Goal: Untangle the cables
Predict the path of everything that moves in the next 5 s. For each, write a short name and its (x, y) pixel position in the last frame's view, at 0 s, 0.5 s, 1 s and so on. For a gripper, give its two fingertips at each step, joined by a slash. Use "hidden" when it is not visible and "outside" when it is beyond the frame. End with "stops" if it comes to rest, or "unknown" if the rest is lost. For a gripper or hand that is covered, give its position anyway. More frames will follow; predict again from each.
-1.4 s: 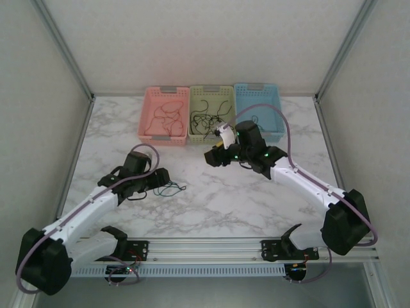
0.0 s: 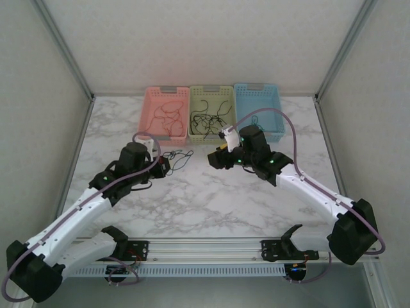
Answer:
teal cable: (179, 161) (181, 160) (183, 158) (183, 158) (182, 159) (182, 160) (183, 162) (186, 157) (188, 153) (190, 151) (191, 154)
black cable: (177, 155) (178, 152) (179, 149) (179, 149) (181, 151) (184, 154) (184, 155) (185, 149) (186, 143) (187, 138) (187, 137)
robot's left gripper: (165, 160)/(165, 160) (171, 157)/(171, 157) (167, 151)/(168, 152) (168, 153)/(169, 153) (168, 154)/(168, 154) (168, 154)/(168, 154) (168, 155)/(168, 155) (165, 154)/(168, 156) (161, 154)/(170, 158) (165, 160)/(178, 162) (173, 154)/(183, 150)
robot's right gripper: (208, 156)/(217, 150) (207, 161)/(214, 151) (201, 155)/(205, 141) (176, 150)/(177, 137) (174, 158)/(175, 145) (173, 152)/(173, 146) (173, 149)/(173, 149) (175, 143)/(175, 143) (181, 134)/(181, 134) (187, 127)/(187, 127) (187, 128)/(187, 127)

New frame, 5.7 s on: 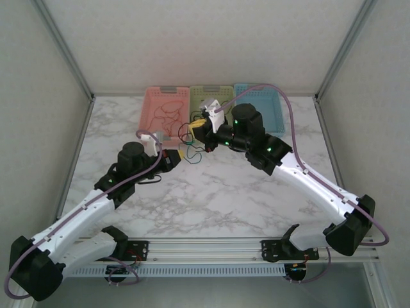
teal cable: (192, 153) (186, 155) (180, 157) (215, 130) (254, 104) (254, 114) (253, 124) stops
black cable: (190, 136) (219, 128) (248, 120) (258, 121) (265, 130) (262, 132) (259, 134) (248, 133) (227, 117) (216, 97) (211, 98)
robot's left gripper: (179, 150)/(179, 150) (168, 151)/(168, 151) (162, 155)/(162, 155) (199, 119)/(199, 119) (244, 100)/(245, 100) (245, 112)/(252, 108) (242, 105)/(251, 102) (181, 93)/(192, 90) (134, 150)/(149, 146) (128, 157)/(145, 153) (130, 159)/(148, 154)
robot's right gripper: (191, 127)/(191, 126) (223, 122)/(223, 122) (257, 116)/(258, 116) (267, 118)/(268, 118) (276, 127)/(276, 127) (275, 129)/(276, 129) (270, 130)/(271, 130) (260, 129)/(260, 129) (233, 112)/(233, 112) (223, 90)/(223, 90) (218, 92)/(218, 92)

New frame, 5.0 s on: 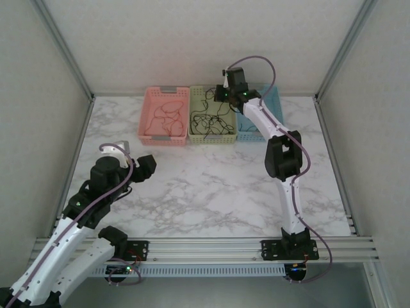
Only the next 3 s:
black cable: (211, 98) (207, 99) (204, 121) stops
robot's left gripper: (129, 159)/(147, 154) (163, 143)/(178, 138) (141, 143)/(163, 137) (114, 152)/(139, 144) (107, 162)/(130, 155) (110, 154)/(132, 148) (112, 152)/(134, 146)
robot's right gripper: (218, 92)/(219, 92) (216, 92)/(216, 92) (211, 93)/(222, 94) (245, 116)/(259, 116) (274, 157)/(288, 158) (278, 153)/(290, 155) (273, 150)/(294, 154)

